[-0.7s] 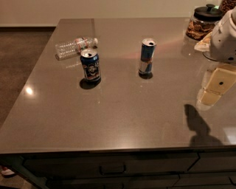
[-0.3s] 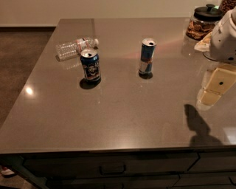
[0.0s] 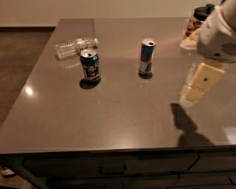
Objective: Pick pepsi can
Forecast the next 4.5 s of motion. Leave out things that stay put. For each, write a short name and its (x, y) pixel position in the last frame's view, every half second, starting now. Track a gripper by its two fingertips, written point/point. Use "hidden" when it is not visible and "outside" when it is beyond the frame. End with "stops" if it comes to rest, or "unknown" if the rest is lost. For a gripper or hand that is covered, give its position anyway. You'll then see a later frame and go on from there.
blue Pepsi can: (91, 66) (91, 66) (91, 66) (91, 66) (91, 66) (91, 66) (91, 66) (91, 64) (92, 57) (93, 53)
robot gripper: (184, 104)/(181, 45) (156, 99)/(158, 43) (128, 91)/(140, 43) (103, 85)/(125, 44) (87, 83)/(110, 46) (79, 81)/(99, 45) (74, 77)/(93, 45) (74, 71)/(90, 44) (80, 61)/(92, 43) (84, 54)/(94, 42)

